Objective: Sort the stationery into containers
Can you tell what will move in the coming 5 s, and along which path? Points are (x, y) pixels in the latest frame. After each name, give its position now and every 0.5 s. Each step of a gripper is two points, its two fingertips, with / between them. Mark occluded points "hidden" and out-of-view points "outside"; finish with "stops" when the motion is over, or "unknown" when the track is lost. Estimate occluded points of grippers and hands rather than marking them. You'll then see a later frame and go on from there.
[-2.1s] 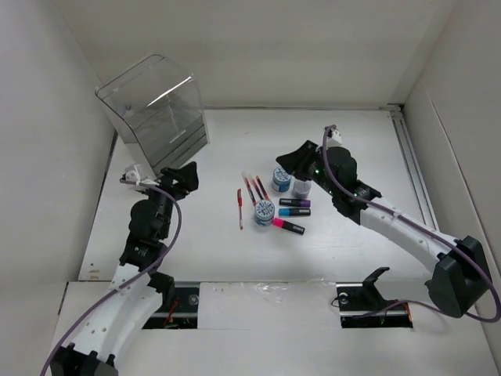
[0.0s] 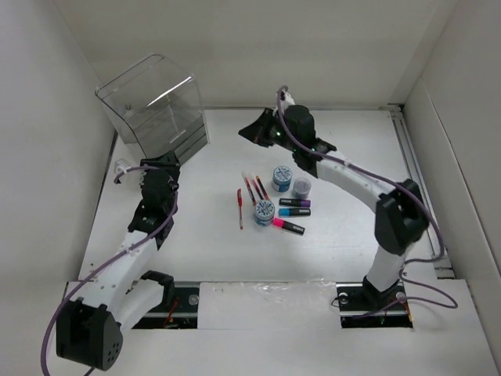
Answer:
clear plastic organizer box with hinged lid: (156, 117) (156, 117) (156, 117) (156, 117) (156, 117) (156, 117) (155, 117) (154, 117) (151, 121) (151, 129) (153, 135)
left gripper: (150, 159)/(173, 151) (151, 170)/(167, 167) (147, 169)/(162, 169) (131, 151)/(147, 156) (118, 135)/(136, 144) (133, 143)/(151, 149) (137, 145)/(153, 151) (138, 146)/(154, 151) (137, 151)/(153, 156) (139, 163)/(155, 171) (143, 171)/(157, 183)
right gripper: (239, 132)/(244, 136) (209, 109)/(214, 112) (209, 103)/(214, 107) (212, 99)/(217, 104) (211, 119)/(218, 129) (239, 101)/(245, 110) (244, 108)/(246, 111) (241, 116)/(242, 119) (237, 120)/(239, 122) (228, 121)/(230, 123) (214, 113)/(216, 115)

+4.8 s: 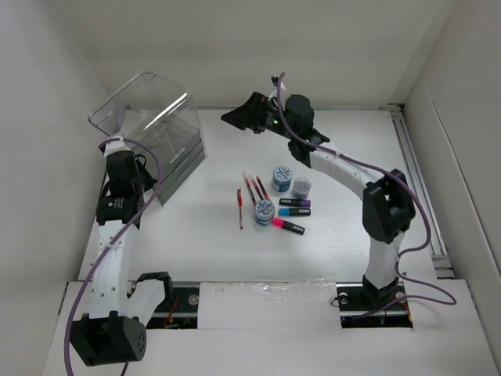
left gripper: (142, 172)/(157, 182) (145, 170)/(158, 184) (148, 167)/(164, 186) (147, 168)/(163, 189) (146, 164)/(161, 185) (144, 159)/(159, 178) (142, 151)/(157, 168) (142, 146)/(156, 162) (141, 146)/(154, 161) (131, 157)/(147, 163) (131, 158)/(145, 159)
right gripper: (221, 117)/(223, 120) (205, 107)/(208, 110) (197, 114)/(199, 116) (196, 114)/(198, 117) (202, 119)/(204, 121) (203, 109)/(205, 112) (200, 107)/(202, 110) (199, 112)/(202, 115) (198, 134)/(200, 136) (197, 132)/(199, 134) (186, 145)/(188, 148)

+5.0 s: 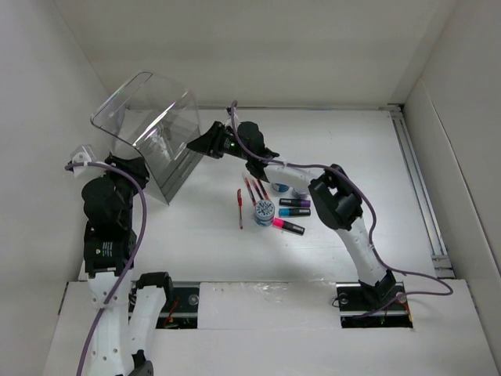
left gripper: (131, 158)/(145, 159) (136, 158)/(150, 158) (136, 158)/(150, 157) (136, 156)/(151, 156) (137, 154)/(151, 154) (137, 153)/(151, 153) (137, 151)/(151, 152) (154, 177)/(166, 177) (160, 178)/(167, 176) (159, 170)/(165, 168) (159, 166)/(164, 164)
right gripper: (186, 145)/(189, 148) (182, 146)/(185, 149) (180, 143)/(183, 147) (176, 132)/(178, 135) (171, 120)/(173, 123) (166, 108)/(168, 111) (162, 97)/(163, 100) (182, 144)/(183, 148) (215, 158)/(217, 161) (220, 175)/(222, 178) (217, 191)/(218, 194)

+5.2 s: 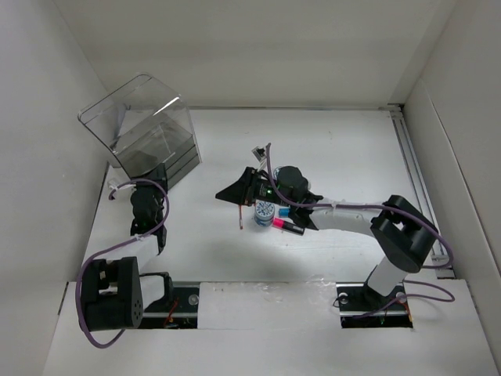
clear plastic organizer box with hinged lid: (144, 138) (144, 138) (143, 136) (138, 133) (131, 126) (125, 119) (119, 111) (113, 103) (111, 101) stops
left gripper: (160, 165)/(164, 163) (159, 165)/(164, 162) (160, 162)/(164, 160) (152, 154)/(157, 151) (136, 131)/(141, 130) (114, 100)/(118, 99) (89, 64)/(92, 63) (80, 63)/(84, 62) (81, 64)/(86, 63) (105, 80)/(110, 80) (160, 125)/(165, 129)
right gripper: (215, 196)/(217, 198) (214, 198)/(215, 201) (213, 203)/(215, 206) (217, 209)/(218, 212) (220, 211)/(221, 214) (224, 213)/(224, 216) (229, 213)/(230, 216) (230, 213)/(231, 217) (231, 214)/(232, 217) (233, 214)/(234, 217) (243, 214)/(245, 217)

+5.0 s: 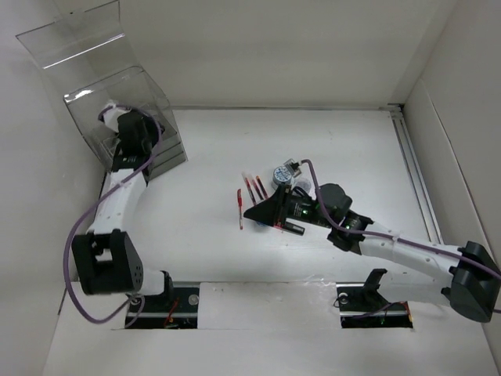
clear plastic organizer box with hinged lid: (110, 99) (110, 99) (110, 99) (111, 100) (121, 99) (135, 96) stops
left gripper: (159, 125)/(164, 129) (166, 125)/(172, 128) (169, 128)/(175, 132) (172, 131)/(177, 135) (194, 133)/(199, 137) (222, 137)/(227, 142) (198, 143)/(203, 148) (173, 161)/(179, 165) (167, 159)/(173, 164) (160, 153)/(166, 158) (160, 147)/(167, 152)
right gripper: (243, 214)/(244, 217) (250, 215)/(252, 218) (254, 216)/(255, 219) (255, 216)/(257, 219) (259, 214)/(261, 218) (262, 212)/(264, 215) (264, 213)/(265, 216) (265, 217)/(266, 220) (266, 219)/(267, 223) stops

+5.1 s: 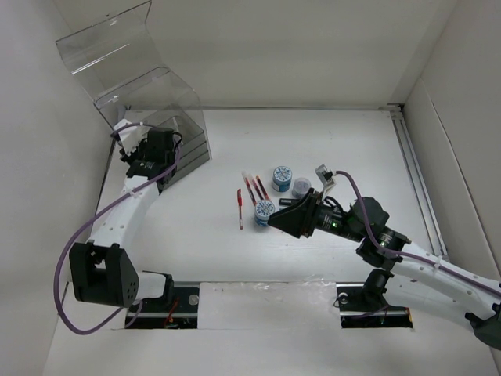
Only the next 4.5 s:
clear plastic organizer box with hinged lid: (135, 95) (139, 103) (144, 117) (153, 119) (162, 120) (164, 120) (165, 120) (167, 119) (168, 117) (170, 115)
left gripper: (160, 146)/(167, 151) (159, 154)/(165, 159) (156, 186)/(163, 192) (156, 171)/(173, 182) (156, 153)/(184, 169) (155, 149)/(182, 165) (153, 146)/(179, 160) (151, 142)/(177, 157) (151, 138)/(176, 157) (152, 135)/(174, 157)
right gripper: (267, 221)/(268, 224) (267, 221)/(268, 224) (265, 215)/(267, 219) (269, 199)/(275, 207) (274, 181)/(284, 195) (255, 159)/(265, 173) (236, 137)/(246, 151) (222, 120)/(232, 134) stops

